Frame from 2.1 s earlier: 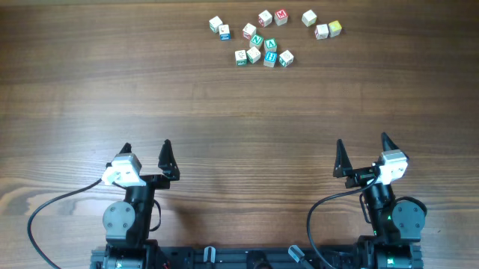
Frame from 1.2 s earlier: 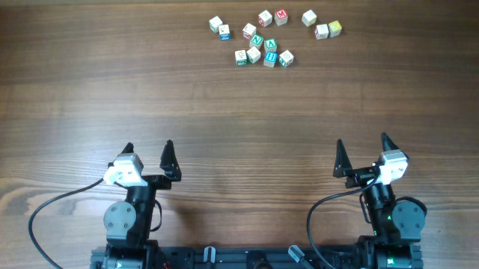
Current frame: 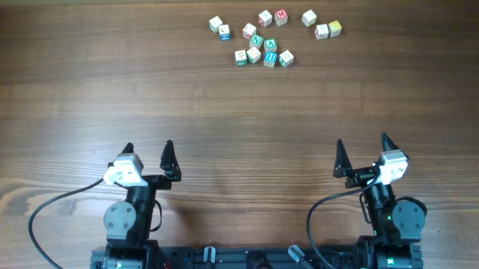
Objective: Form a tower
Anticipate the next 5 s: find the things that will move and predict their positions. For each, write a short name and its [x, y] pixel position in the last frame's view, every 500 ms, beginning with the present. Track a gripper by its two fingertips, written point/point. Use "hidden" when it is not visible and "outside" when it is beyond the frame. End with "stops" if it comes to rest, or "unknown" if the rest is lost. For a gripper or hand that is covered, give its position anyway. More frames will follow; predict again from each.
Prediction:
robot's left gripper: [132, 145]/[169, 142] [132, 144]/[169, 142] [140, 142]/[175, 142] [131, 121]/[169, 117] [143, 113]/[180, 108] [149, 113]/[186, 109] [151, 95]/[187, 88] [157, 75]/[194, 69] [167, 68]/[204, 63] [175, 47]/[211, 42] [193, 40]/[228, 38]

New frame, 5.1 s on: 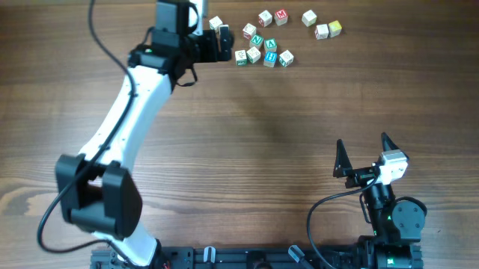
robot's left gripper: [199, 42]/[233, 40] [209, 52]/[242, 51] [213, 51]/[245, 51] [225, 43]/[257, 45] [229, 51]/[258, 52] [227, 55]/[251, 56] [229, 58]/[252, 59] [235, 56]/[242, 56] [244, 60]/[252, 61] [247, 85]/[255, 85] [258, 94]/[266, 94]

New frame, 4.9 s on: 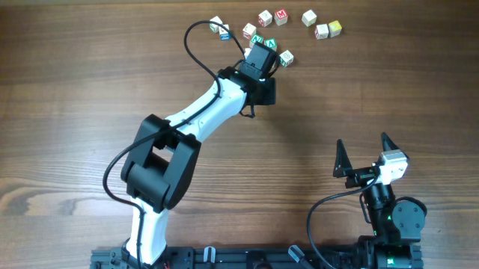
robot's left gripper: [259, 93]/[267, 93] [254, 101]/[262, 102] [251, 102]/[262, 102] [242, 105]/[267, 105] [242, 101]/[266, 101] [248, 106]/[259, 107] [247, 107]/[260, 107] [240, 116]/[265, 115] [239, 128]/[276, 136] [187, 108]/[229, 106] [147, 120]/[191, 111]

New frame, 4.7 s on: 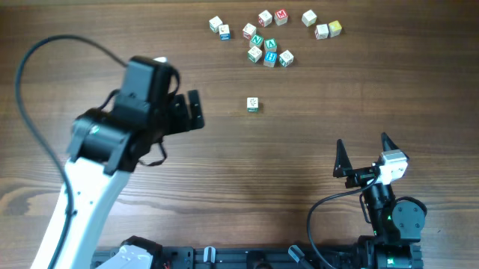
robot's left gripper: [153, 114]/[196, 106] [145, 124]/[188, 114] [87, 182]/[132, 161] [77, 204]/[118, 175] [79, 205]/[119, 176] [63, 240]/[91, 204] [61, 245]/[88, 209] stops

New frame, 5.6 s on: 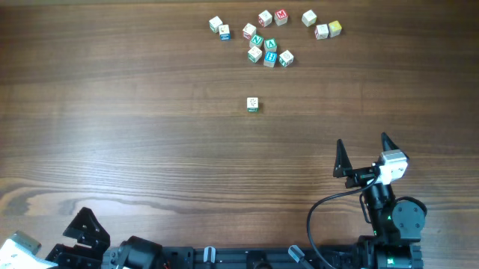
robot's right gripper: [340, 140]/[381, 134] [340, 140]/[381, 134] [340, 140]/[381, 134] [349, 134]/[390, 126] [370, 134]/[399, 119] [318, 99]/[336, 87] [310, 91]/[311, 76] [312, 62]/[320, 57] [312, 40]/[346, 40] [307, 32]/[341, 35] [291, 26]/[326, 27]

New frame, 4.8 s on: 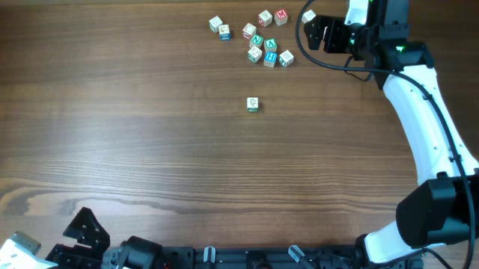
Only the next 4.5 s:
robot's right gripper: [305, 27]/[340, 29] [274, 23]/[308, 26] [256, 18]/[287, 22] [243, 22]/[275, 27] [244, 22]/[275, 27] [243, 19]/[275, 25] [242, 29]/[272, 34] stops

